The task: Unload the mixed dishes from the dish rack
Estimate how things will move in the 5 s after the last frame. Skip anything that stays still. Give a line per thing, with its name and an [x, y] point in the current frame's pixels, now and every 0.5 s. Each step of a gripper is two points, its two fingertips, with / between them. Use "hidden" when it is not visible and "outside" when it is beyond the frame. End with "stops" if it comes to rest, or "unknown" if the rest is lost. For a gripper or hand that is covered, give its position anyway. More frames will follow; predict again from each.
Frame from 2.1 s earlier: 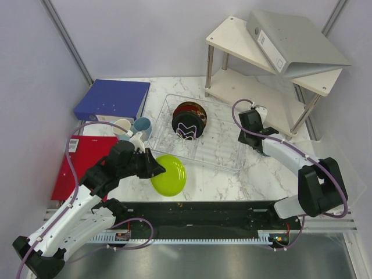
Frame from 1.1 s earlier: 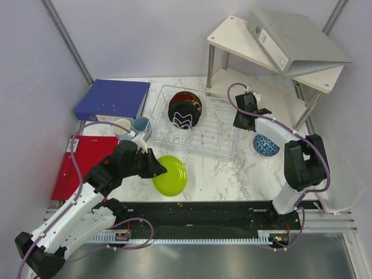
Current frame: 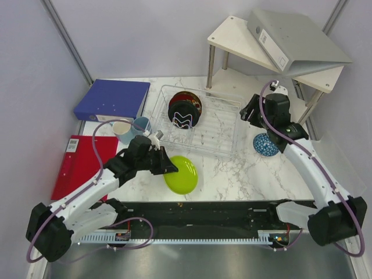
lime green plate: [180, 175] [190, 177] [192, 180] [190, 182] stops
black plate: [184, 115] [184, 115] [183, 114] [183, 113] [183, 113] [183, 113] [183, 113] [183, 113] [183, 113] [189, 110] [193, 101]
robot's left gripper: [176, 169]/[177, 169] [187, 173]/[188, 173] [182, 174]/[193, 172] [168, 174]/[183, 171] [155, 162]/[170, 159] [147, 154]/[162, 154] stops
robot's right gripper: [241, 112]/[253, 116] [234, 123]/[245, 126] [234, 125]/[245, 128] [234, 124]/[245, 128] [209, 125]/[220, 125] [195, 109]/[206, 104] [191, 109]/[198, 104] [193, 109]/[196, 107] [197, 107]/[197, 107] [202, 106]/[202, 106] [209, 98]/[209, 98]

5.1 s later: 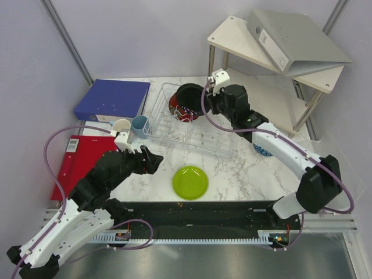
black plate: [193, 99] [194, 123] [202, 171] [193, 177] [191, 179] [189, 181] stops
robot's right gripper: [210, 98]/[210, 98] [212, 126]/[212, 126] [218, 172]/[218, 172] [208, 178]/[208, 178] [204, 177]/[205, 177] [204, 177]/[211, 178] [207, 142]/[216, 141] [194, 107]/[203, 103] [199, 104]/[206, 100] [199, 103]/[201, 102] [200, 103]/[201, 103]

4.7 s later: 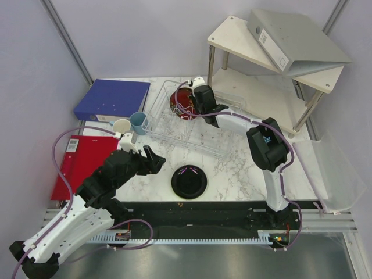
red floral plate: [186, 104] [189, 103] [196, 102] [202, 103] [202, 110] [198, 140] [196, 169] [193, 174] [189, 178] stops
robot's left gripper: [150, 159]/[165, 158] [150, 159]/[165, 159] [150, 159]/[165, 159] [151, 159]/[165, 159] [151, 158]/[165, 159] [144, 152]/[159, 152] [143, 152]/[158, 150] [144, 153]/[159, 152] stops
robot's right gripper: [199, 103]/[201, 102] [202, 102]/[203, 101] [208, 100]/[209, 100] [215, 98]/[216, 98] [217, 104]/[217, 104] [216, 135]/[216, 135] [212, 163]/[212, 163] [208, 169]/[208, 169] [203, 169]/[203, 169] stops

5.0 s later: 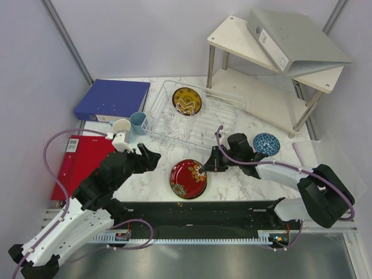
yellow patterned plate: [187, 101] [187, 101] [187, 101] [187, 101] [187, 101] [187, 101] [187, 101] [187, 101] [188, 100] [196, 91] [200, 108]
robot's right gripper: [202, 170]/[203, 170] [201, 171]/[203, 171] [204, 173]/[209, 172] [206, 173]/[212, 172] [211, 126]/[219, 124] [205, 108]/[212, 107] [198, 95]/[205, 93] [195, 100]/[200, 98] [196, 103]/[198, 102] [205, 96]/[206, 96] [210, 97]/[211, 97]

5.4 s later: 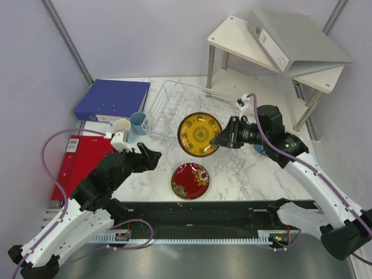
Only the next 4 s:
yellow patterned plate: [200, 134] [197, 170] [195, 179] [190, 178] stops
robot's right gripper: [211, 141]/[212, 141] [208, 178]/[209, 178] [205, 184]/[206, 184] [200, 183]/[201, 183] [199, 184]/[200, 184] [200, 186]/[202, 185] [201, 187]/[206, 186] [207, 189]/[213, 188] [218, 149]/[227, 145]

